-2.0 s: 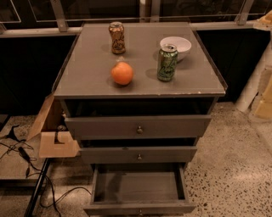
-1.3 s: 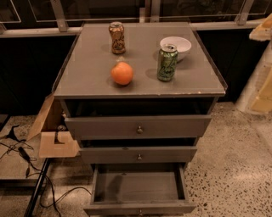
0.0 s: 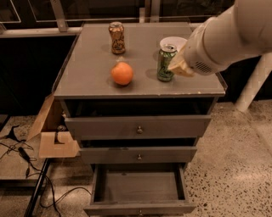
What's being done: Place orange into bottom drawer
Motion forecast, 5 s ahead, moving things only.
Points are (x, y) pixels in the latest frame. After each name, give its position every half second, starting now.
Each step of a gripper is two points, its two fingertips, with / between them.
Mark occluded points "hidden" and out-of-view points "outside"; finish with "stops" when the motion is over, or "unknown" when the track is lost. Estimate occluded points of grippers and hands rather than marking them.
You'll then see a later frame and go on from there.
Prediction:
robot gripper: (169, 66)/(168, 69) (160, 63)/(159, 66) (154, 61)/(149, 71) (150, 59)/(139, 80) (146, 57)/(129, 90) (147, 51)/(123, 96) (142, 50)/(117, 96) (137, 50)/(112, 94) (133, 52)/(110, 93) (130, 56)/(110, 91) (126, 60)/(112, 87)

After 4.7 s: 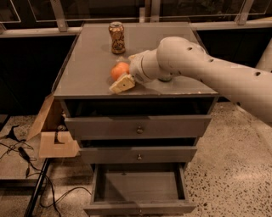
orange: (122, 73) (122, 73) (122, 73) (122, 75) (122, 79) (134, 90) (135, 99) (144, 133) (148, 151) (148, 162) (145, 168)
robot gripper: (129, 58)/(110, 90) (124, 62)/(112, 85) (123, 63)/(113, 84) (123, 64)/(113, 86) (122, 68)/(113, 92) (134, 77)/(126, 105) (135, 85)/(127, 114) (143, 120)/(136, 147) (147, 139)/(140, 164) (147, 151)/(141, 174) (143, 157)/(139, 179)

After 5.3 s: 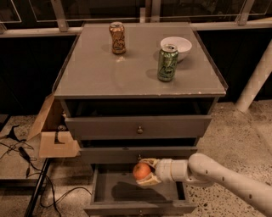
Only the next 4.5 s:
orange: (142, 172) (142, 177) (141, 183) (141, 185) (139, 186) (138, 183) (137, 181) (137, 181) (136, 183) (135, 184)
robot gripper: (140, 161)/(137, 182) (140, 167)/(137, 187) (140, 173)/(137, 192) (140, 176)/(137, 194) (138, 177)/(134, 194) (137, 175)/(134, 191) (136, 173)/(133, 189) (136, 173)/(133, 189) (135, 175)/(132, 190) (134, 175)/(131, 191)

